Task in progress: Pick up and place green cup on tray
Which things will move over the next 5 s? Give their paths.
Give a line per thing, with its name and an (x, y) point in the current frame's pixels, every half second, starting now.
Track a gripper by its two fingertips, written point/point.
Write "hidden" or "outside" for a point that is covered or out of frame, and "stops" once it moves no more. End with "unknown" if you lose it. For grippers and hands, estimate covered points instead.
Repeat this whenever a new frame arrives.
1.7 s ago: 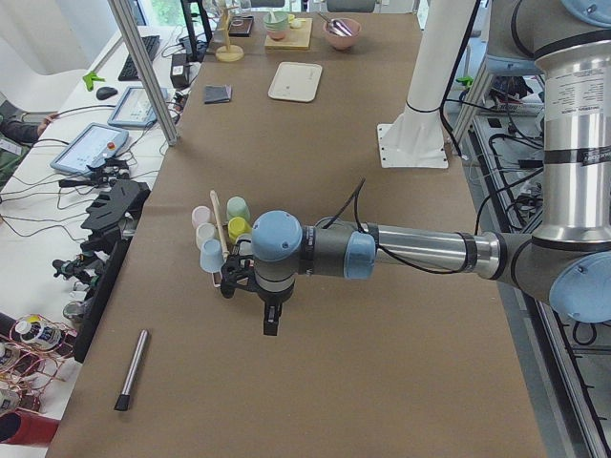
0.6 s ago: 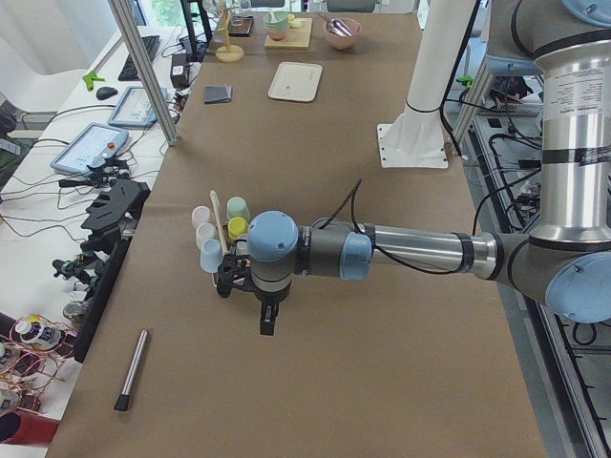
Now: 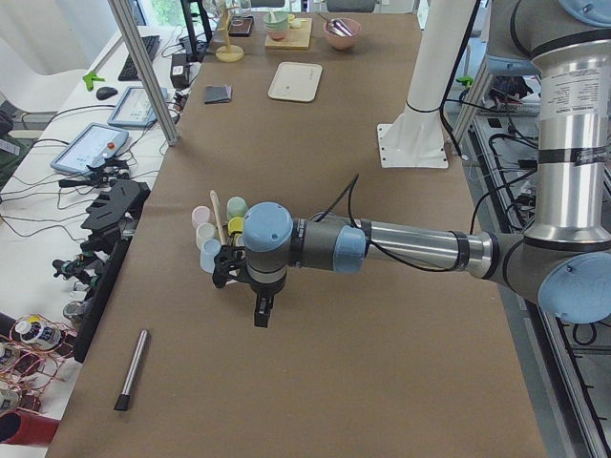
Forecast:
cream tray: (295, 81) (295, 81) (295, 81) (295, 81) (295, 81) (295, 81) (295, 81) (298, 81) (303, 81) (299, 88) (294, 97)
robot's left gripper: (264, 320)/(271, 286) (256, 306)/(268, 274) (243, 283)/(260, 256) (236, 248)/(257, 228) (234, 214)/(257, 204) (221, 186)/(247, 191) (214, 162)/(239, 180) (223, 163)/(243, 184) (231, 181)/(248, 199) (232, 190)/(247, 209) (230, 194)/(244, 214)
robot's right gripper: (306, 9)/(305, 1) (307, 10)/(307, 2) (308, 15)/(308, 7) (307, 31)/(307, 23) (303, 50)/(304, 42) (302, 64)/(303, 56) (301, 69)/(302, 62) (302, 68)/(302, 65) (305, 66)/(305, 66) (302, 65)/(302, 65) (291, 69)/(291, 69)

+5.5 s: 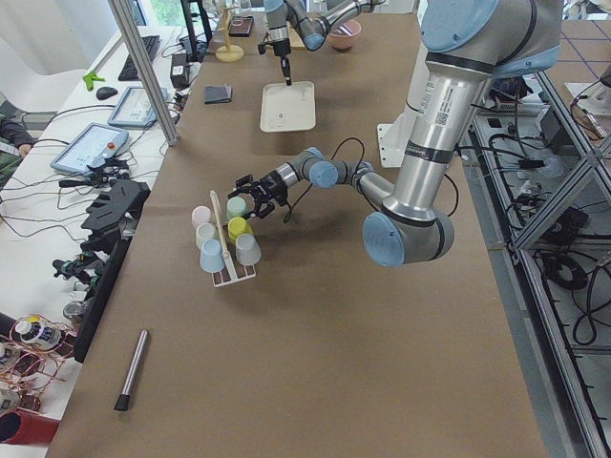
cream tray: (288, 107) (299, 121) (310, 135) (315, 139) (317, 140) (319, 141) (321, 142) stops
robot's right gripper: (290, 88)/(290, 88) (301, 109)/(301, 108) (310, 115)/(310, 115) (315, 115)/(315, 115) (316, 115)/(316, 115) (318, 117)/(318, 117) (320, 119)/(320, 118) (320, 117)/(320, 116) (313, 106)/(314, 102) (297, 74)/(297, 66) (297, 28)/(295, 19)

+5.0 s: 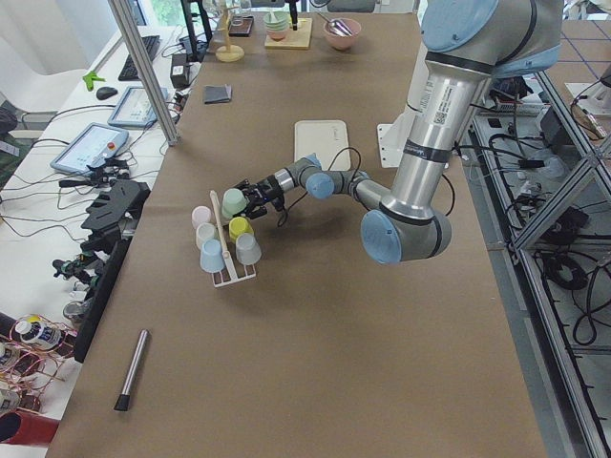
green cup: (233, 202) (235, 199) (236, 194) (237, 183) (239, 171) (242, 157) (249, 152) (255, 149) (277, 130) (293, 120) (302, 121)
robot's left gripper: (225, 204)/(233, 218) (227, 203)/(233, 216) (228, 198)/(235, 211) (228, 186)/(234, 200) (230, 172)/(236, 187) (235, 154)/(240, 171) (246, 144)/(251, 162) (263, 134)/(271, 150) (278, 116)/(290, 127) (287, 105)/(302, 110) (298, 110)/(313, 107)
robot's right gripper: (296, 31)/(295, 22) (301, 7)/outside (308, 2)/outside (308, 2)/outside (308, 2)/outside (307, 3)/outside stops

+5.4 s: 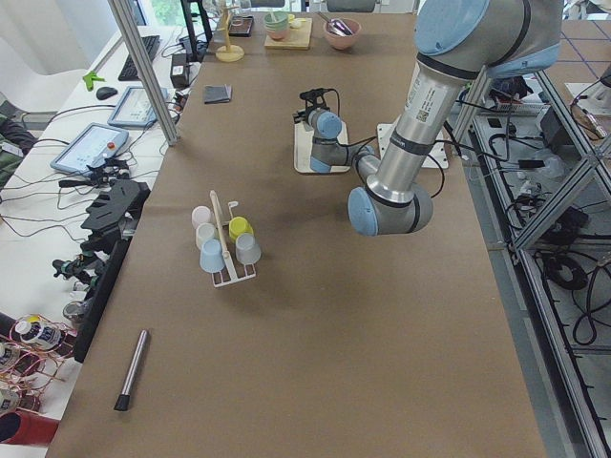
green cup: (308, 122) (311, 129) (314, 136) (316, 141) (316, 142) (317, 143) (317, 143) (317, 143) (317, 143) (317, 143) hidden
robot's left gripper: (298, 113)/(313, 110) (299, 119)/(313, 116) (303, 126)/(318, 123) (306, 124)/(320, 122) (308, 124)/(323, 122) (308, 127)/(322, 125) (306, 132)/(324, 130) (305, 135)/(326, 133) (306, 132)/(327, 131) (304, 121)/(325, 120) (286, 120)/(307, 117)

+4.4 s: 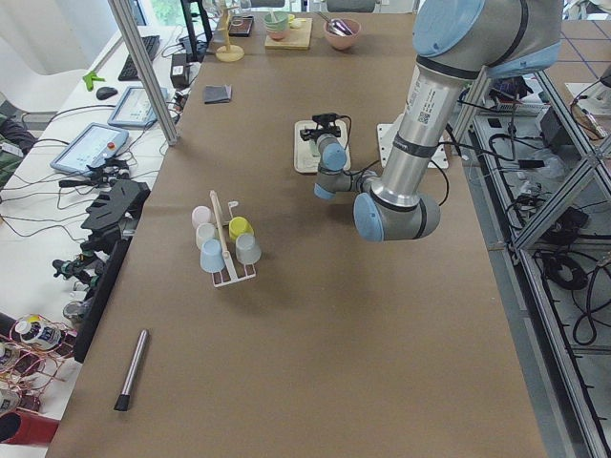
robot's left gripper: (306, 125)/(327, 123) (291, 118)/(312, 116) (267, 130)/(288, 130) (240, 155)/(261, 157) (213, 156)/(234, 160) (196, 172)/(220, 171) (194, 220)/(219, 206) (239, 288)/(257, 260) (272, 322)/(282, 289) (285, 335)/(291, 300) (290, 336)/(293, 301)

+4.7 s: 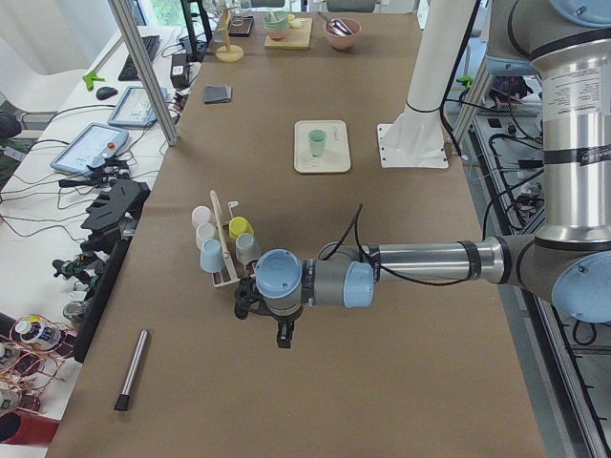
robot's left gripper: (288, 338)/(292, 303) (289, 334)/(293, 299) (283, 344)/(292, 308) (280, 355)/(289, 319) stops

